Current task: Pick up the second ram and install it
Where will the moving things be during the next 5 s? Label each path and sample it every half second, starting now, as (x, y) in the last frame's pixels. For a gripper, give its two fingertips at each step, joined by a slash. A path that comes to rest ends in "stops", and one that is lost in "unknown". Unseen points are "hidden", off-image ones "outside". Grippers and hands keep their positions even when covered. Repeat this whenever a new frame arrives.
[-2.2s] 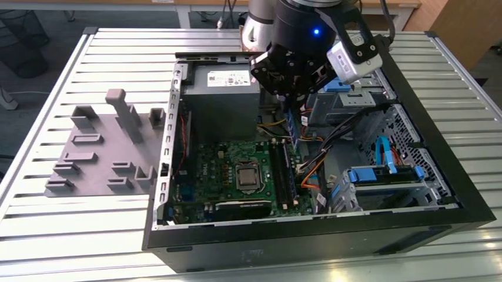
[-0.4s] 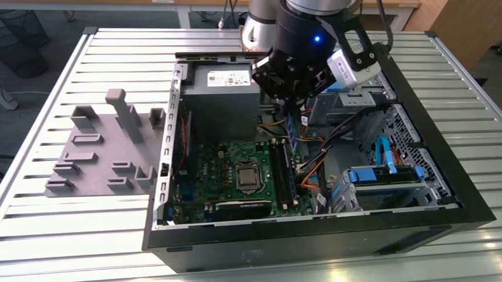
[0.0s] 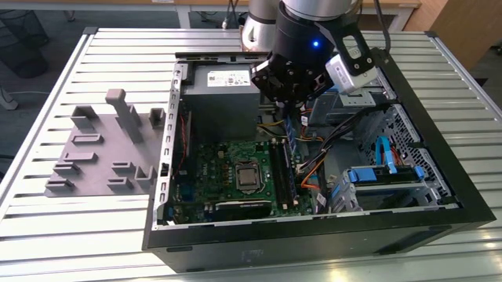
blue RAM stick: (291, 134) (290, 136) (289, 138) (288, 141) (287, 145) (286, 148) (285, 150) (285, 153) (285, 155) (284, 158) (284, 160)
gripper: (286, 118)/(284, 118) (285, 119)/(283, 119) (284, 121)/(282, 121) (283, 124)/(281, 124) (283, 127)/(280, 127) (282, 130)/(280, 130) (282, 132)/(280, 132) (282, 133)/(280, 133) (281, 136)/(279, 136) (281, 138)/(279, 138) (280, 141)/(278, 141)

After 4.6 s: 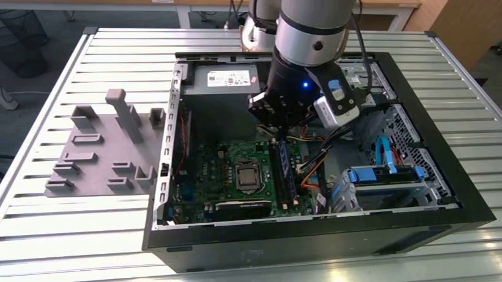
blue RAM stick: (284, 158) (284, 160) (283, 162) (283, 164) (282, 166) stops
gripper: (281, 139)/(279, 139) (280, 141)/(278, 141) (280, 142)/(278, 142) (280, 144)/(278, 144) (279, 147)/(277, 147) (279, 148)/(277, 148) (279, 149)/(277, 149) stops

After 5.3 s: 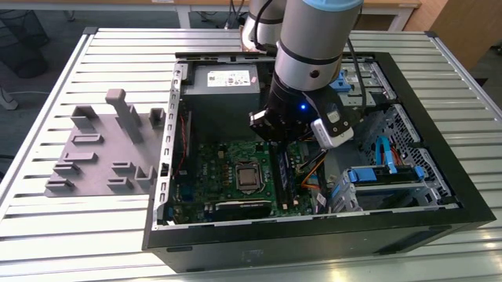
gripper: (280, 152)/(278, 152) (280, 152)/(278, 152) (280, 154)/(278, 154) (280, 156)/(278, 156) (280, 158)/(278, 158) (280, 160)/(278, 160) stops

